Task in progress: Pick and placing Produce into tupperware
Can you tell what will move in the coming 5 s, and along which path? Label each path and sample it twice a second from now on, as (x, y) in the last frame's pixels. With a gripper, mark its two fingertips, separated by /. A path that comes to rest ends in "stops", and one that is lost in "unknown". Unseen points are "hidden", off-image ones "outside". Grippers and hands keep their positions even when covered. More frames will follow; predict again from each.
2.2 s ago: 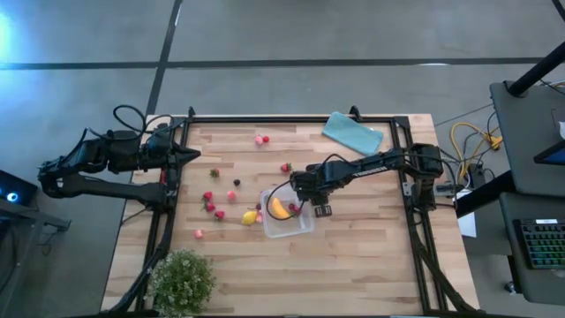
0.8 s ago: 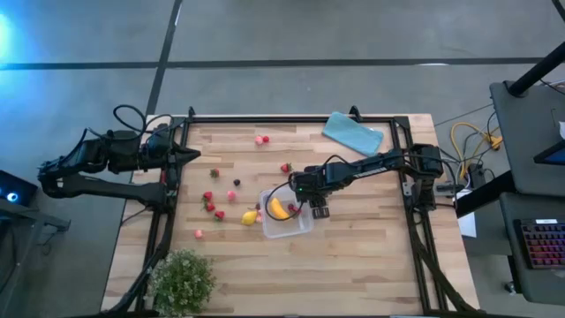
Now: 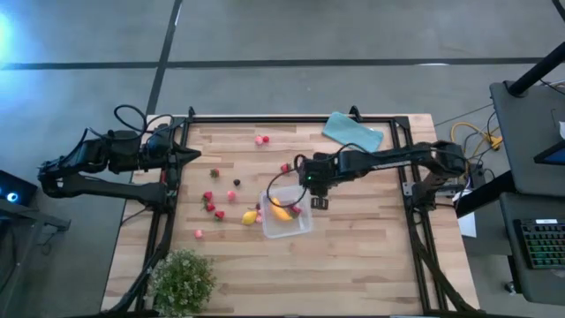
robot's right gripper: (310, 190)/(310, 184) (294, 208)/(295, 198) (323, 201)/(324, 188) (320, 201)/(321, 188) (318, 199)/(321, 187) (320, 199)/(323, 188) (318, 197)/(321, 185) (319, 196)/(321, 188) (318, 194)/(320, 188) (299, 198)/(300, 192) (285, 200)/(288, 190)

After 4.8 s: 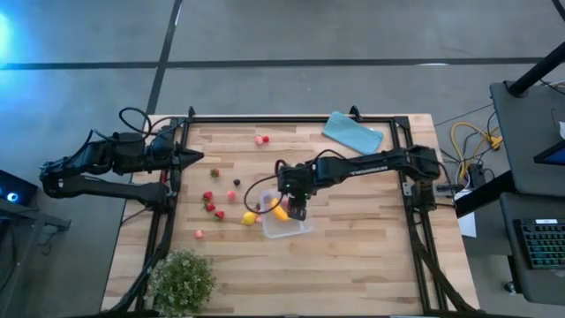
red strawberry: (286, 168) hidden (286, 168) (286, 168) hidden hidden hidden hidden hidden hidden (286, 203)
robot's right gripper: (290, 203)/(291, 196) (284, 178)/(286, 166) (284, 170)/(283, 159) (283, 172)/(283, 161) (284, 174)/(285, 163) (286, 174)/(286, 163) (284, 170)/(284, 163) (284, 168)/(284, 162) (287, 185)/(287, 178) (285, 201)/(287, 190) (276, 180)/(280, 167)

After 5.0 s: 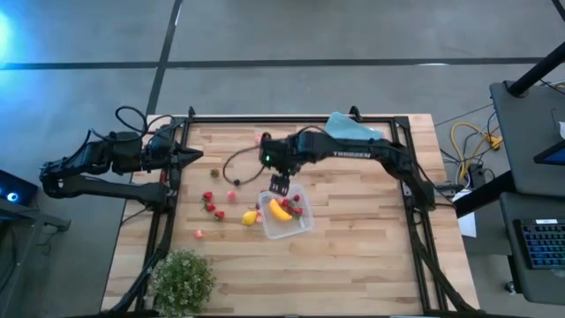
robot's left gripper: (206, 155)/(206, 155) (214, 142)/(214, 142) (228, 134)/(228, 134) (237, 133)/(237, 133) (232, 129)/(232, 129) (223, 122)/(223, 122) (225, 131)/(225, 131) (212, 180)/(212, 180) (209, 189)/(209, 189) (199, 208)/(199, 208) (201, 213)/(201, 216)
robot's right gripper: (276, 180)/(280, 167) (289, 162)/(291, 151) (295, 144)/(298, 132) (304, 137)/(307, 125) (304, 142)/(308, 131) (299, 138)/(304, 128) (307, 143)/(311, 132) (319, 155)/(322, 144) (322, 163)/(325, 151) (353, 129)/(361, 122) (355, 113)/(364, 106)

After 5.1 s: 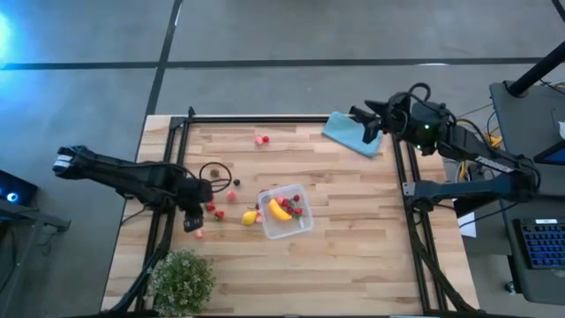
robot's left gripper: (202, 213)/(203, 218) (203, 229)/(206, 238) (201, 231)/(205, 240) (198, 233)/(202, 241) (197, 234)/(203, 242) (189, 240)/(195, 247) (192, 242)/(200, 246) (196, 238)/(205, 241) (198, 237)/(207, 240) (203, 239)/(212, 242) (200, 239)/(206, 242)
robot's right gripper: (355, 109)/(364, 102) (360, 100)/(370, 92) (361, 98)/(371, 90) (362, 100)/(372, 92) (366, 94)/(377, 87) stops

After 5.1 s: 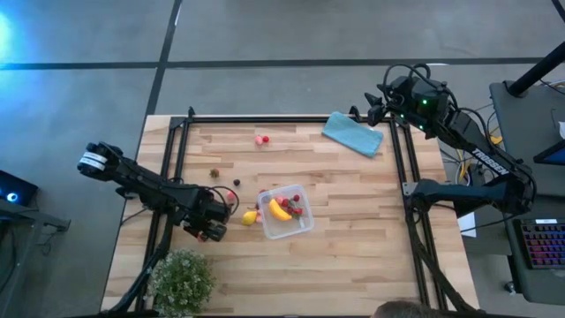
small pink peach: (201, 237) hidden hidden hidden hidden (275, 226) (276, 227) stops
robot's left gripper: (201, 239)/(206, 241) (209, 236)/(213, 238) (239, 189)/(242, 192) (275, 182)/(276, 185) (278, 199)/(279, 204) (277, 200)/(278, 210) (244, 168)/(250, 178) (241, 147)/(247, 156) (253, 130)/(259, 138) (259, 125)/(266, 132) (262, 129)/(268, 137)
robot's right gripper: (365, 94)/(376, 86) (365, 94)/(376, 86) (364, 94)/(376, 86) (365, 101)/(376, 92) (366, 101)/(377, 93) (366, 101)/(377, 94) (365, 100)/(376, 93) (348, 111)/(357, 104) (345, 109)/(354, 102) stops

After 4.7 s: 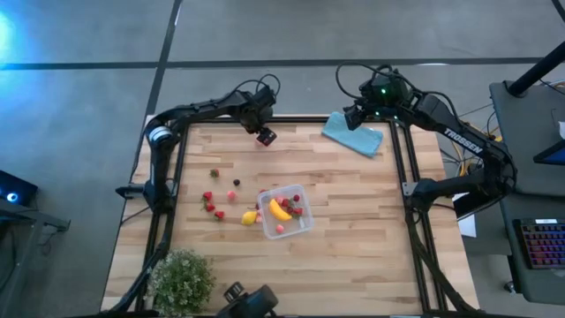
robot's left gripper: (258, 130)/(266, 137) (259, 132)/(264, 140) (248, 130)/(254, 138) (233, 127)/(242, 133) (214, 156)/(223, 160) (202, 161)/(211, 165) (199, 155)/(209, 160) (210, 152)/(218, 158) (248, 139)/(255, 145) (265, 130)/(271, 136) (265, 132)/(270, 139)
robot's right gripper: (344, 109)/(353, 102) (344, 109)/(353, 102) (343, 109)/(353, 103) (313, 127)/(320, 120) (291, 140)/(294, 130) (275, 142)/(278, 133) (266, 139)/(272, 131) (268, 139)/(275, 133) (299, 124)/(305, 116) (312, 106)/(319, 98) (312, 111)/(319, 103)

